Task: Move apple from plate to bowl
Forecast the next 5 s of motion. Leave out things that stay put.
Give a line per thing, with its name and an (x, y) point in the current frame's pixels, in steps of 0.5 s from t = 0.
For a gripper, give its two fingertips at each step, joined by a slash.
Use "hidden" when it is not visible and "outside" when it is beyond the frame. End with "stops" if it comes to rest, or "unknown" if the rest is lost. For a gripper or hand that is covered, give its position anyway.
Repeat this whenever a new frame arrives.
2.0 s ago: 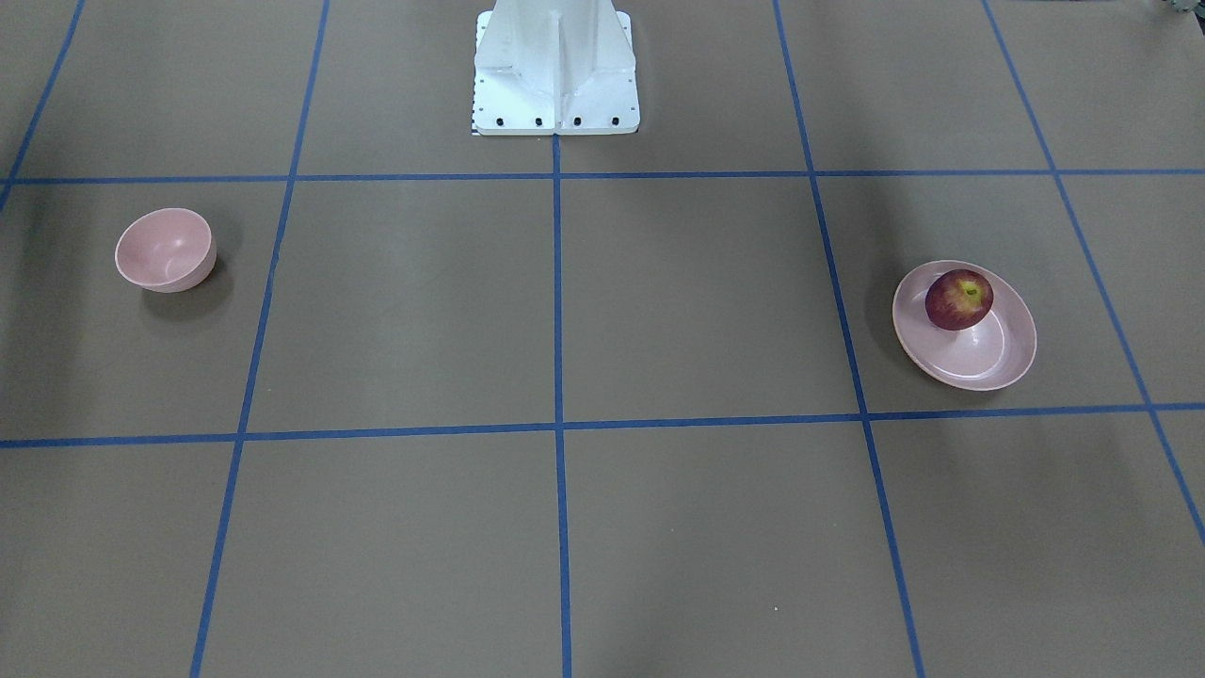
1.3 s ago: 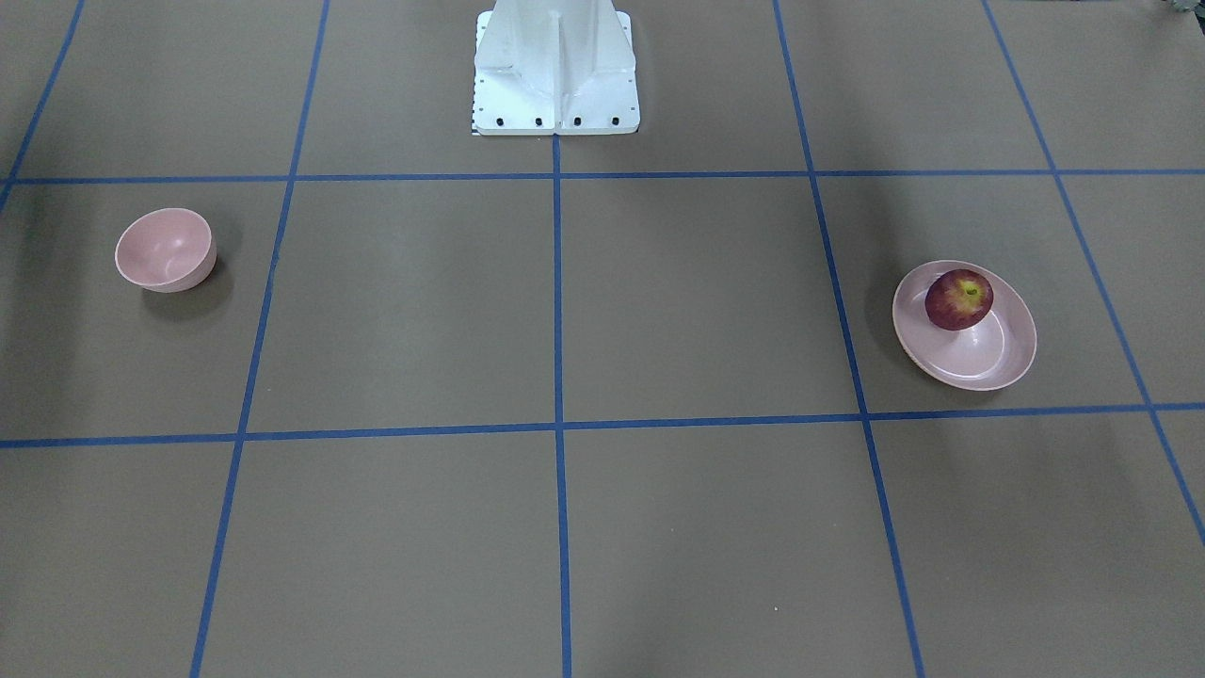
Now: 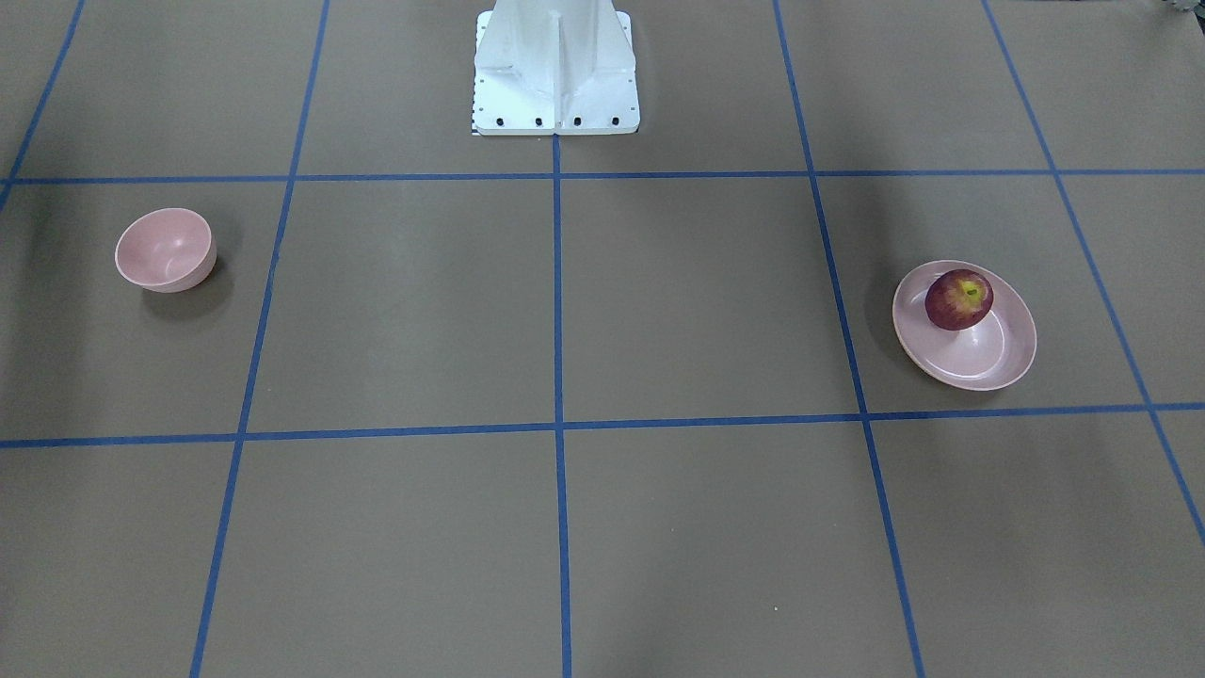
small pink bowl: (166, 249) (166, 249) (166, 249) (166, 249) (171, 248) (175, 247) (177, 247) (182, 258) (215, 279) (254, 302) (292, 324)
robot's left gripper: outside outside outside outside outside outside outside (1153, 300)/(1085, 302) (1063, 303)/(1000, 310) (1017, 305)/(955, 312) (1006, 302)/(944, 309)
robot's right gripper: outside outside (74, 280)/(2, 308) (143, 249)/(84, 277) (158, 251)/(103, 275) (151, 264)/(136, 270) (150, 265)/(147, 266) (166, 288)/(163, 289) (204, 311)/(201, 311) (233, 321)/(230, 322) (260, 329)/(257, 329)

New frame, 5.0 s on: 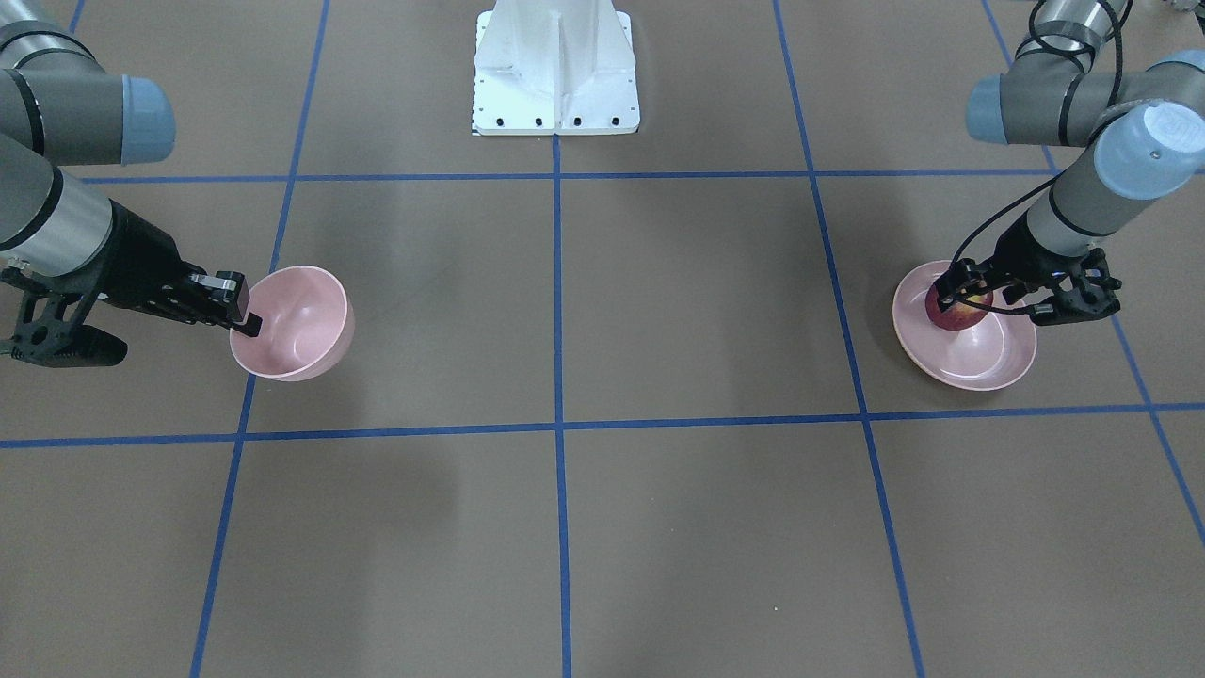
small pink bowl: (292, 324) (331, 338) (369, 348) (404, 347) (478, 360) (518, 367) (546, 370) (562, 371) stops
red apple: (958, 299) (958, 299) (958, 298) (958, 291) (930, 273) (904, 274) (881, 277) (829, 287) (737, 307) (645, 327) (595, 344)
robot's left gripper: (1006, 302)/(944, 309) (994, 301)/(933, 307) (986, 301)/(934, 307) (986, 294)/(936, 300) (963, 272)/(909, 278) (927, 265)/(868, 275) (910, 267)/(850, 277) (855, 275)/(796, 288) (726, 284)/(666, 300) (655, 320)/(594, 334) (623, 334)/(566, 346)
robot's right gripper: (260, 329)/(257, 329) (293, 346)/(290, 346) (336, 354)/(333, 354) (365, 352)/(362, 352) (436, 363)/(433, 364) (501, 380)/(499, 380) (522, 373)/(519, 373) (542, 373)/(491, 377) (439, 405)/(366, 406) (273, 441)/(198, 440) (183, 448)/(104, 454)

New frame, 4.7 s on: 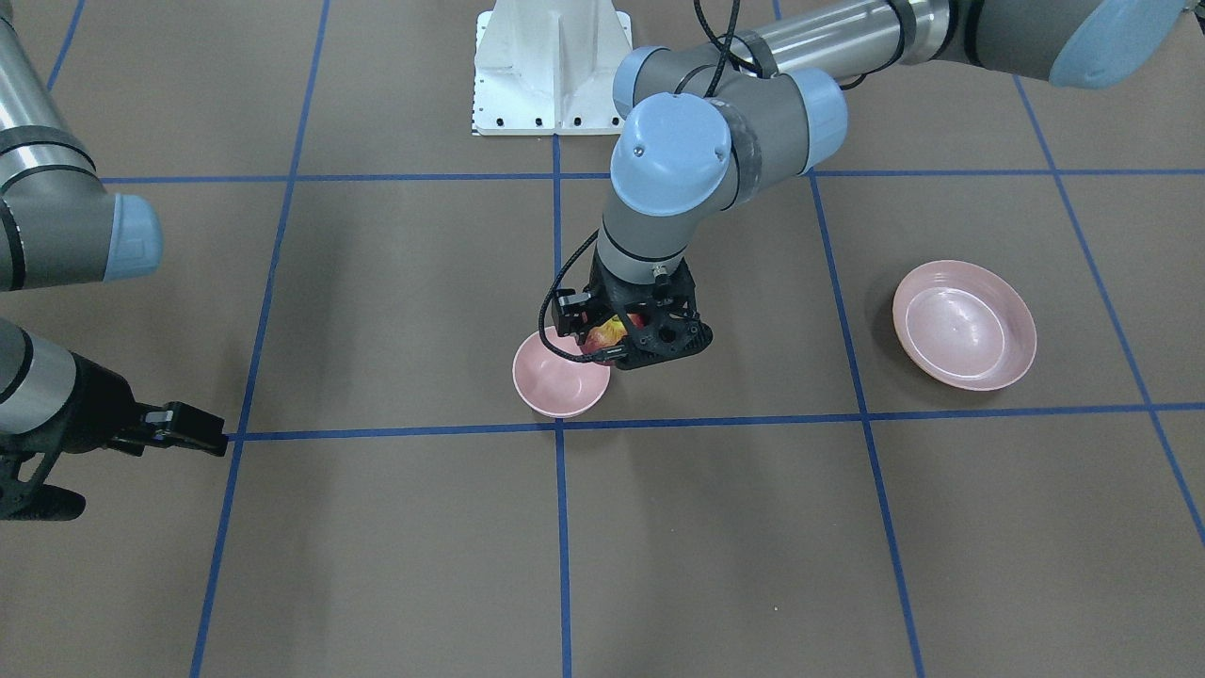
red apple: (606, 335) (587, 351) (568, 367) (563, 373) stops
robot's left gripper: (641, 329)/(581, 342) (603, 345)/(545, 357) (589, 359)/(532, 371) (597, 371)/(530, 385) (629, 369)/(555, 382) (795, 351)/(714, 357) (1083, 352)/(997, 349) outside outside outside outside
robot's right gripper: (226, 446)/(150, 447) (158, 447)/(78, 456) (139, 444)/(58, 455) (126, 444)/(44, 456) (78, 450)/outside outside outside outside outside outside outside

